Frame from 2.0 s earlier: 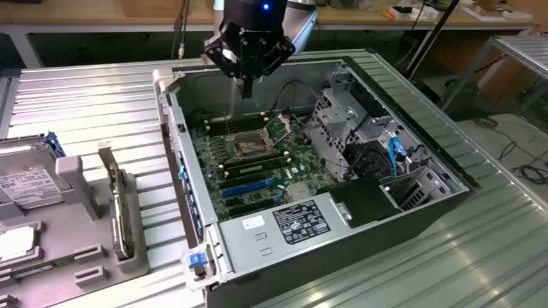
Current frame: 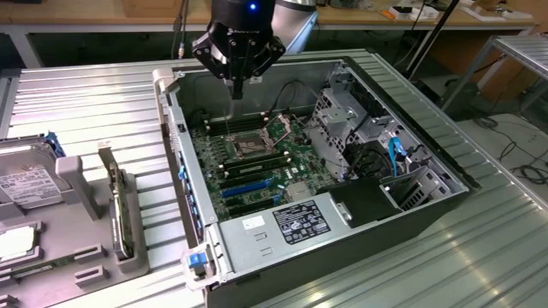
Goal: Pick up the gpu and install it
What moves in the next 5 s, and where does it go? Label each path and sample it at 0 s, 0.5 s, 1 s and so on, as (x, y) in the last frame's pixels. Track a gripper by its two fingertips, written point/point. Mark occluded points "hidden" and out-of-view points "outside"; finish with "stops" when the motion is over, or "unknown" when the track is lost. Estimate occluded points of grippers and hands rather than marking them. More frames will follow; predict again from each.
gripper: (235, 94)/(235, 94) (231, 95)/(231, 95) (226, 96)/(226, 96) (222, 96)/(221, 96) (217, 97)/(216, 97) (211, 98)/(211, 98) (207, 98)/(207, 98) (202, 99)/(202, 99) (198, 99)/(197, 100) (193, 100)/(192, 100) (188, 101)/(188, 101)

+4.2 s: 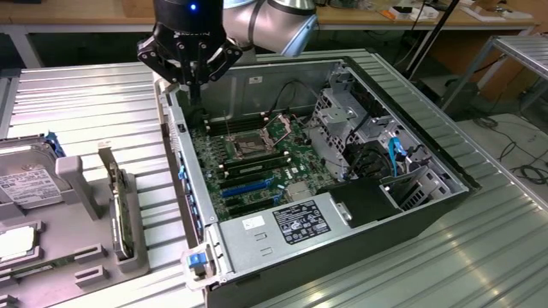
gripper: (195, 100)/(195, 100) (190, 100)/(190, 101) (186, 101)/(185, 101) (180, 102)/(179, 102) (176, 102)/(176, 102) (172, 103)/(172, 103) (168, 103)/(167, 103) (163, 104)/(163, 104) (156, 105)/(155, 105) (151, 106)/(150, 106) (143, 107)/(143, 107)

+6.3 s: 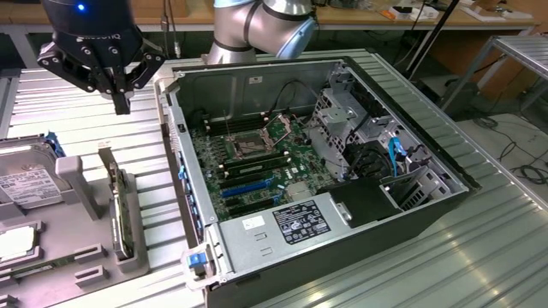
gripper: (124, 109)/(124, 109) (116, 110)/(116, 110) (106, 111)/(106, 111) (99, 112)/(99, 112) (90, 113)/(89, 113) (90, 113)/(89, 113) (90, 113)/(89, 113) (90, 114)/(89, 114) (90, 115)/(89, 115) (90, 117)/(90, 117) (90, 121)/(90, 121)

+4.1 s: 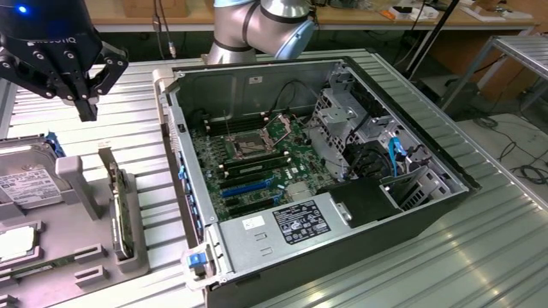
gripper: (90, 116)/(89, 116) (90, 118)/(90, 118) (90, 122)/(90, 122) (90, 125)/(90, 125) (91, 130)/(90, 130) (91, 136)/(90, 136) (91, 138)/(90, 138) (93, 138)/(88, 138) (107, 136)/(73, 139) stops

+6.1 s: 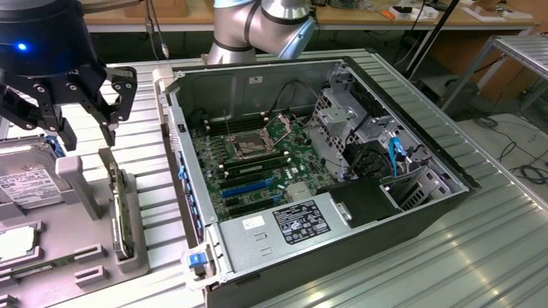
gripper: (110, 140)/(74, 144) (111, 143)/(76, 147) (112, 145)/(77, 149) (113, 148)/(78, 152) (113, 150)/(80, 154) (114, 152)/(81, 157) (115, 154)/(82, 159) stops

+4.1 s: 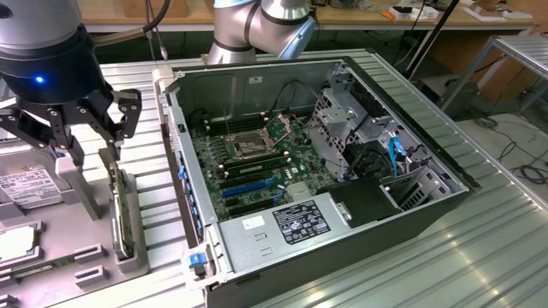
gripper: (115, 155)/(82, 160) (116, 157)/(83, 161) (116, 158)/(84, 163) (117, 160)/(84, 164) (117, 161)/(85, 166) (118, 164)/(87, 169) (119, 167)/(88, 171) (120, 169)/(89, 174) stops

